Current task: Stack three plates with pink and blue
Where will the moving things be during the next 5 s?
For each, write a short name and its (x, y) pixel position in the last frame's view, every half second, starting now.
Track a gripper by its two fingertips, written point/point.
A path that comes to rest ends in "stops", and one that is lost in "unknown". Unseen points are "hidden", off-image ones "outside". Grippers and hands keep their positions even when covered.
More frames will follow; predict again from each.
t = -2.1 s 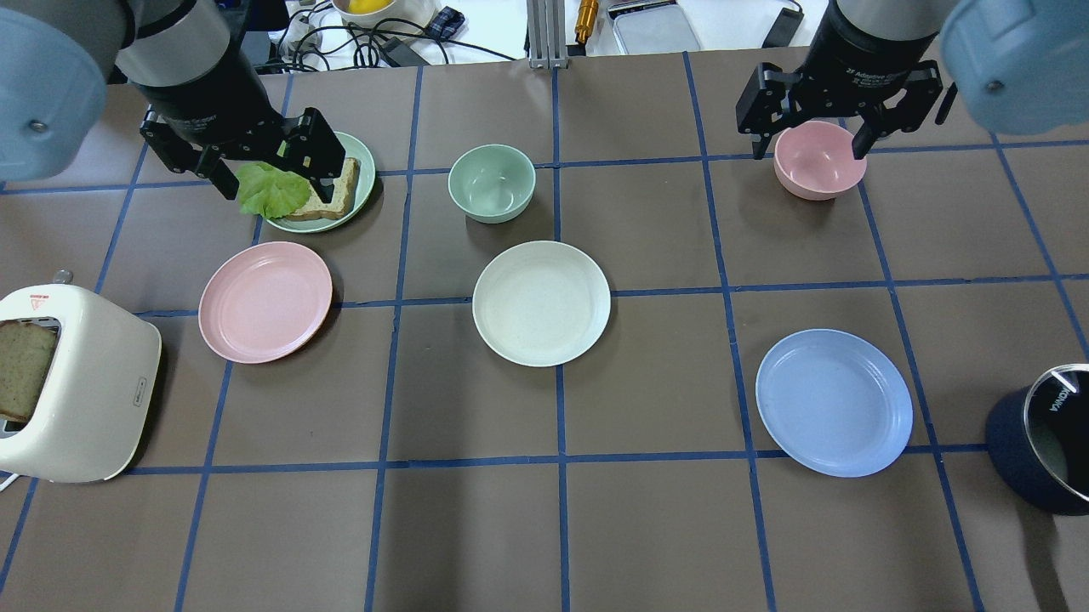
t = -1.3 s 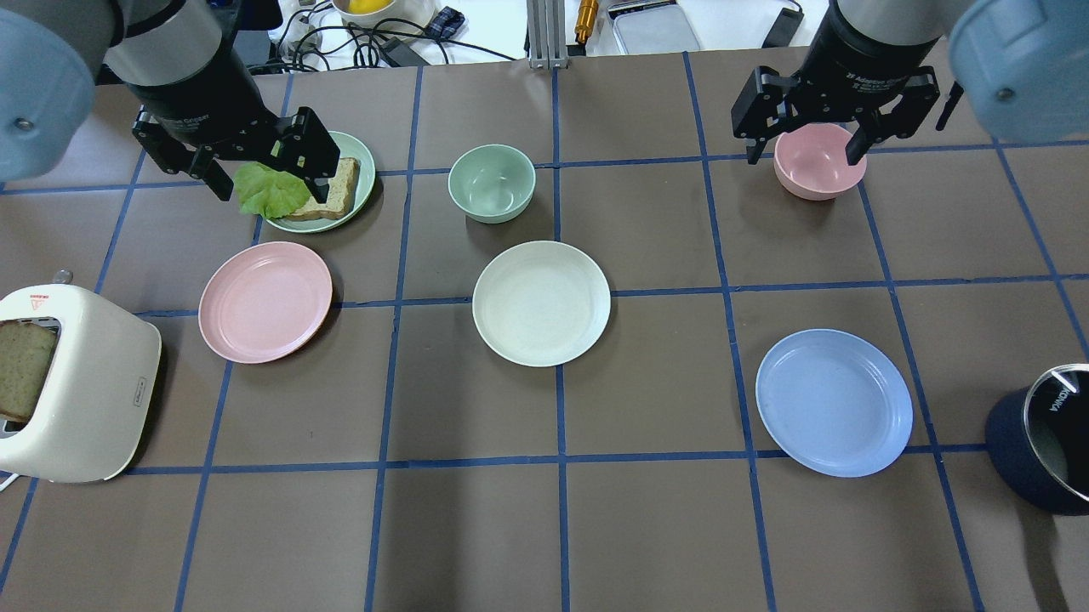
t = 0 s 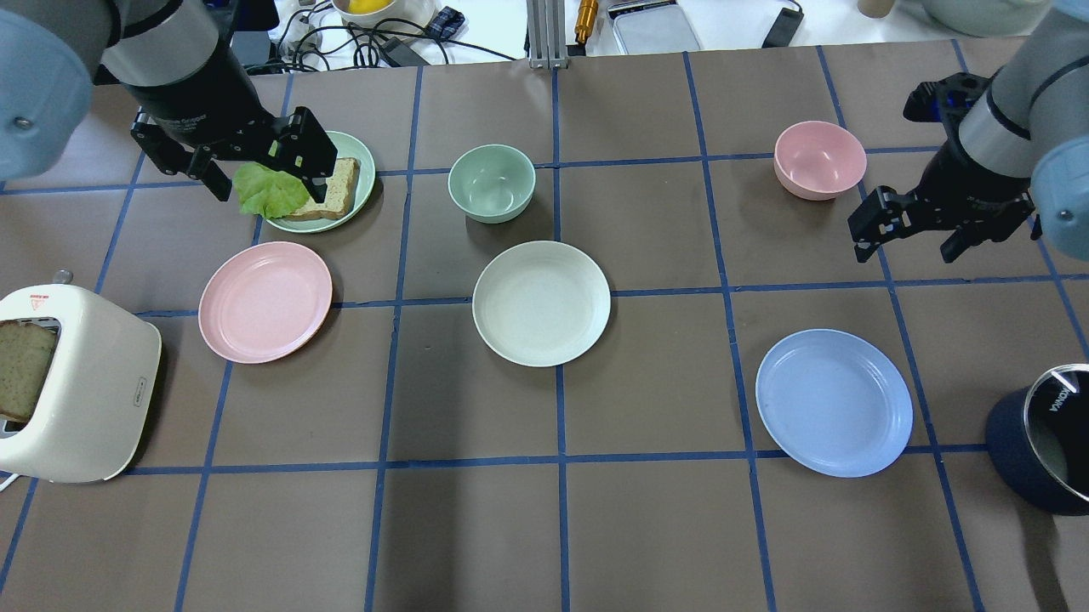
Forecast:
blue plate: (834, 403) (834, 403) (834, 403) (834, 403) (834, 403) (834, 403) (834, 402) (834, 395) (834, 388) (835, 379) (848, 344)
robot's left gripper: (232, 194)/(319, 195) (246, 191)/(332, 186) (246, 191)/(332, 185) (246, 191)/(332, 185) (245, 191)/(331, 185) (245, 191)/(331, 186) (244, 191)/(330, 186) (244, 192)/(330, 186) (247, 198)/(333, 192) (255, 208)/(338, 203) (261, 220)/(342, 215)
robot's right gripper: (860, 255)/(939, 256) (869, 310)/(943, 310) (869, 358)/(939, 360) (868, 383)/(936, 386) (870, 388)/(933, 393) (882, 396)/(935, 402) (891, 401)/(919, 405) (902, 403)/(907, 404) (906, 394)/(910, 394) (915, 374)/(919, 374) (928, 345)/(932, 346)

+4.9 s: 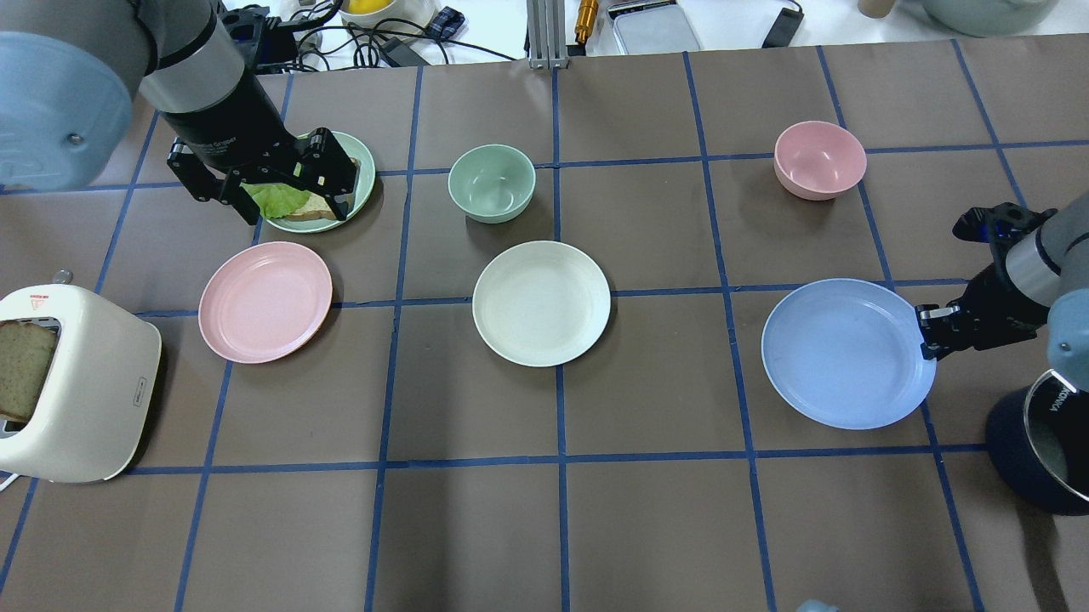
blue plate: (847, 354) (850, 314) (843, 283) (835, 266) (830, 260) stops
pink plate: (265, 303) (265, 303) (265, 303) (265, 303) (265, 303) (265, 303) (270, 294) (302, 282) (384, 277) (497, 288) (540, 302)
robot's left gripper: (260, 218)/(341, 213) (257, 227)/(337, 221) (264, 247)/(338, 242) (287, 283)/(352, 288) (300, 295)/(355, 307) (318, 299)/(356, 309) (333, 298)/(338, 299) (356, 277)/(360, 278) (447, 265)/(450, 265) (569, 272)/(572, 272) (603, 282)/(606, 282)
robot's right gripper: (926, 354)/(930, 354) (930, 311)/(934, 312) (927, 277)/(930, 277) (915, 257)/(918, 257) stops

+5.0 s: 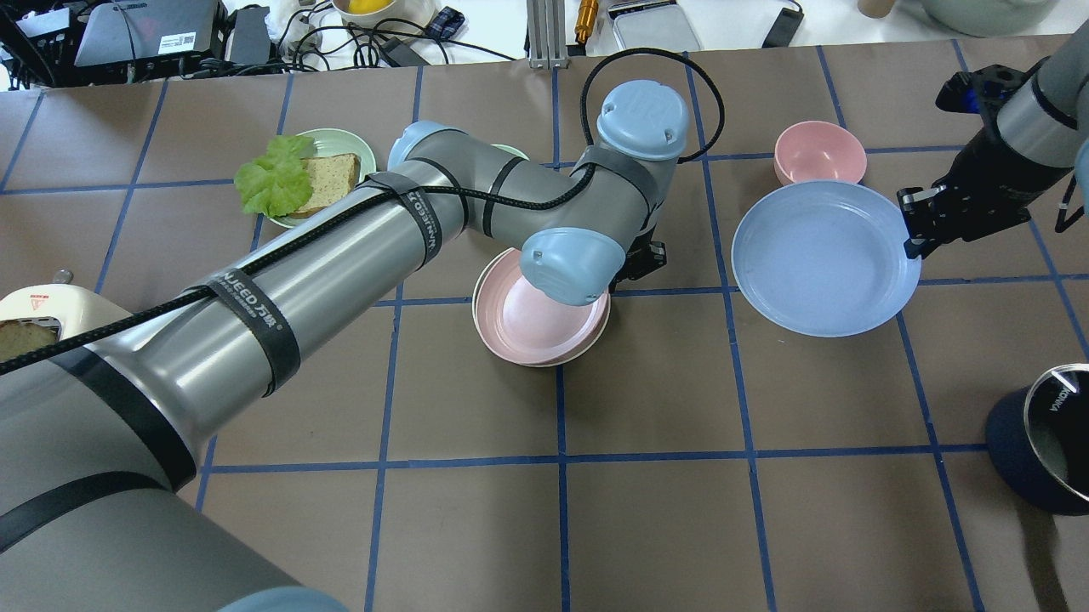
blue plate: (825, 258) (825, 258) (740, 254) (634, 252) (574, 254) (563, 261) (551, 268) (546, 274) (546, 280) (546, 286) (541, 301)
robot's left gripper: (602, 282)/(606, 282) (555, 267)/(609, 267) (483, 239)/(557, 244) (399, 219)/(482, 220) (302, 221)/(392, 216) (289, 223)/(380, 216) stops
robot's right gripper: (910, 252)/(914, 252) (908, 253)/(912, 253) (827, 255)/(830, 255) (708, 257)/(711, 257) (628, 264)/(631, 265) (614, 273)/(617, 274) (611, 282)/(614, 283) (607, 293)/(610, 294) (611, 301)/(614, 302) (610, 299)/(613, 300) (600, 289)/(633, 300)

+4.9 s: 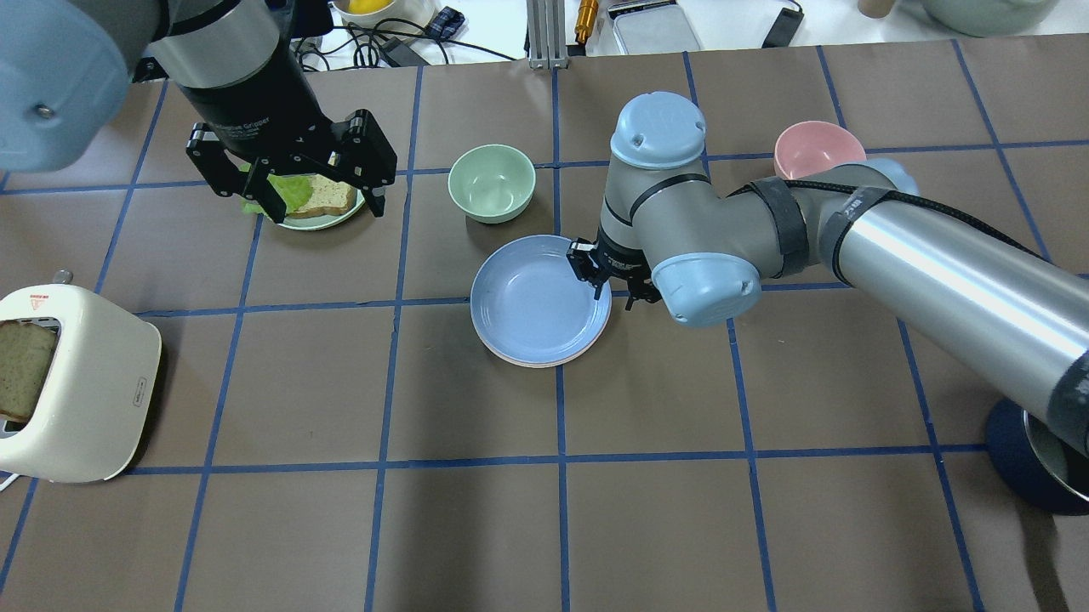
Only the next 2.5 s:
robot's right gripper: (604, 295)/(626, 302) (617, 229)/(679, 249) (702, 135)/(777, 146) (746, 121)/(833, 128) (773, 154)/(867, 153) (771, 159)/(864, 156)

